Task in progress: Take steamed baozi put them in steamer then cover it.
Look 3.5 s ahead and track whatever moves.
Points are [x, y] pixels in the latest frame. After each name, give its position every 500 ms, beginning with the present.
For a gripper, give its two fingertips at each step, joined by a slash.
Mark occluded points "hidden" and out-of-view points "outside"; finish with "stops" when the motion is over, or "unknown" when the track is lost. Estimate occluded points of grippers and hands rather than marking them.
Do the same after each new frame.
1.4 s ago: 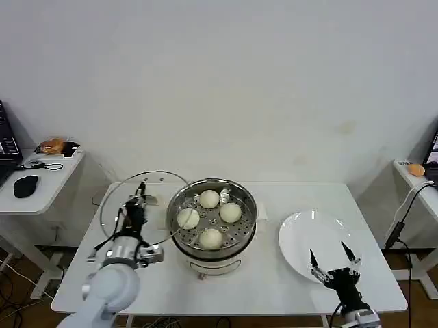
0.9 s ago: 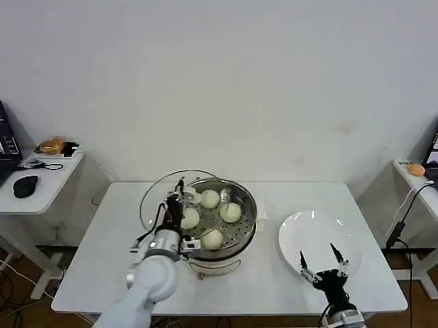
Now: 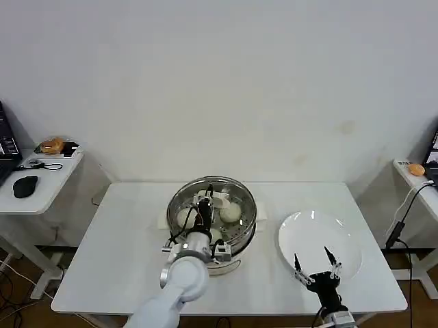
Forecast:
robot's left gripper: [215, 189]/[215, 189] [216, 191]/[216, 191] [215, 184]/[217, 202] [208, 183]/[212, 201] [187, 190]/[199, 208] [134, 222]/[161, 229] [110, 256]/[138, 255] [113, 264]/[142, 263]
robot's right gripper: [297, 251]/[322, 245] [295, 251]/[321, 245] [294, 251]/[319, 246] [293, 254]/[318, 248] [298, 258]/[323, 252] [299, 262]/[324, 256] [296, 266]/[321, 259] [289, 269]/[313, 262]

